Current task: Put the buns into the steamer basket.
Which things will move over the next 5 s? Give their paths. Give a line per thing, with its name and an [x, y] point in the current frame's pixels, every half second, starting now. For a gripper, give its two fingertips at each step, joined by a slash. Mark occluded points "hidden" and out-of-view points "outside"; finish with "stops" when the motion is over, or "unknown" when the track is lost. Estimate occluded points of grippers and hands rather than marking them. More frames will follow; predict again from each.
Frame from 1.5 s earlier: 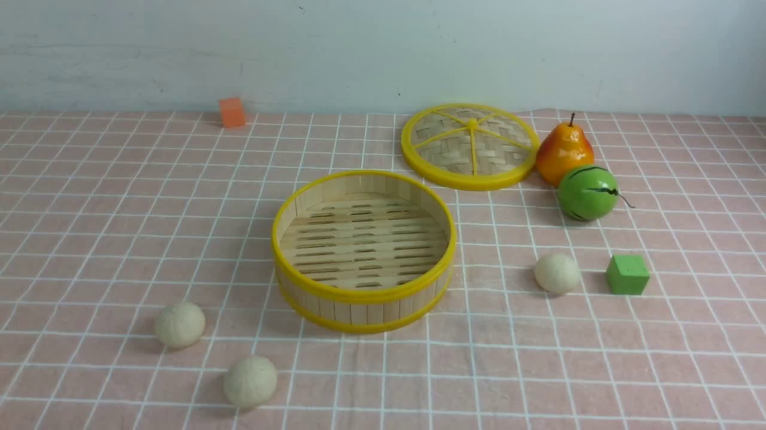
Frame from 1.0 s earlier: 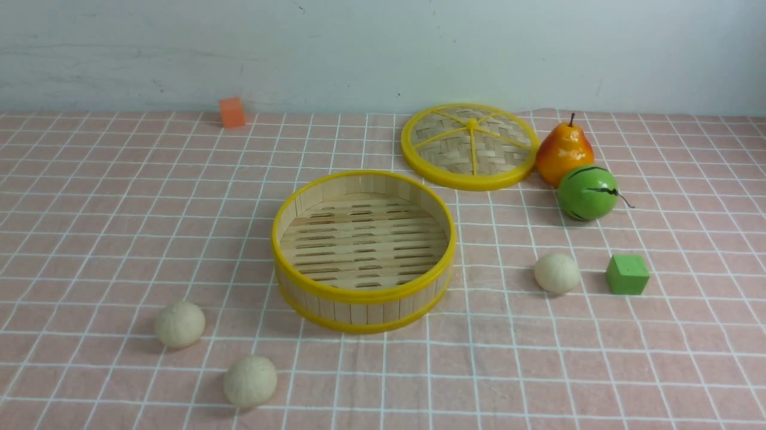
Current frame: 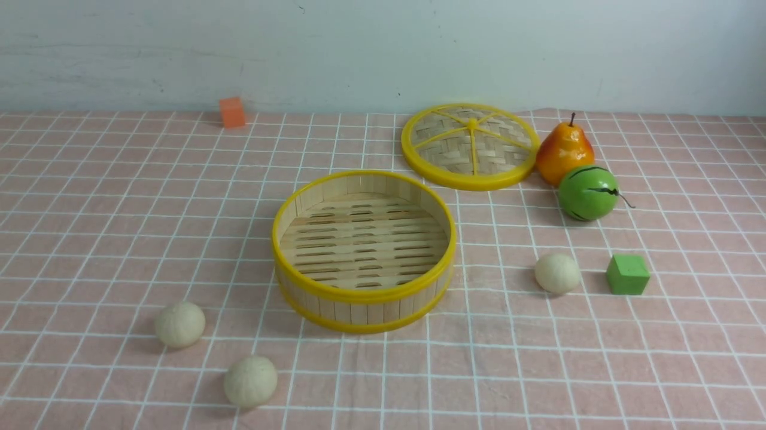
white bun: [180, 325] [180, 325] [180, 325] [180, 325] [180, 325] [188, 318] [249, 263] [310, 208] [332, 240] [324, 235] [324, 235]
robot's left gripper: outside outside/[35, 428] [32, 419]/[32, 419] [15, 345]/[15, 345] [160, 283]/[203, 281] [161, 297]/[211, 291] [191, 307]/[198, 306] [318, 171]/[320, 171] [341, 232]/[357, 232] [319, 156]/[374, 154] [197, 185]/[264, 185]
robot's right gripper: outside outside outside [709, 324]/[709, 323] [683, 363]/[684, 362] [682, 343]/[684, 342] [676, 335]/[678, 334] [664, 331]/[666, 329] [662, 329]/[665, 326] [659, 330]/[663, 327] [636, 334]/[641, 330]

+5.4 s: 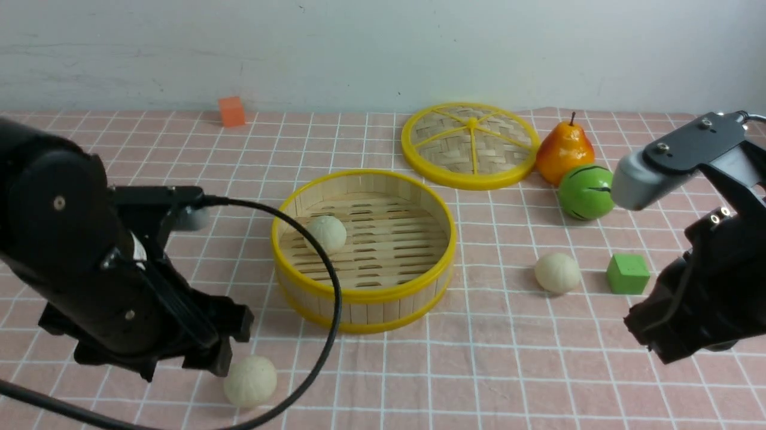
white bun: [250, 381] [250, 381] [250, 356] [354, 183] [372, 230] stops
white bun: [557, 272] [557, 272] [557, 272] [557, 272] [557, 272] [557, 272] [557, 272] [558, 272] [448, 221] [355, 269] [354, 282]
robot's left gripper: [175, 350]/[240, 350] [224, 363]/[280, 364] [259, 351]/[273, 351] [370, 170]/[371, 170] [376, 223]/[405, 222] [358, 133]/[413, 130] outside [85, 175]/[85, 175] outside outside outside
robot's right gripper: [632, 329]/[638, 325] [638, 332]/[644, 327] [641, 334]/[648, 328] [645, 331]/[653, 325] [687, 302]/[698, 296] [668, 233]/[679, 230] [532, 245]/[578, 231] [538, 273]/[562, 265] [464, 194]/[468, 192] [338, 274]/[357, 260] [363, 227]/[409, 194]

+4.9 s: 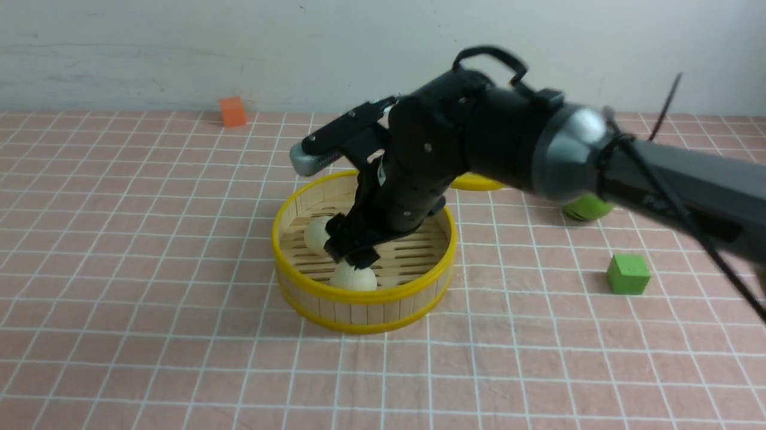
robot's right gripper: [344, 258]/[391, 223] [524, 158]/[529, 155] [721, 196]/[721, 195] [758, 304]/[758, 304] outside outside stops

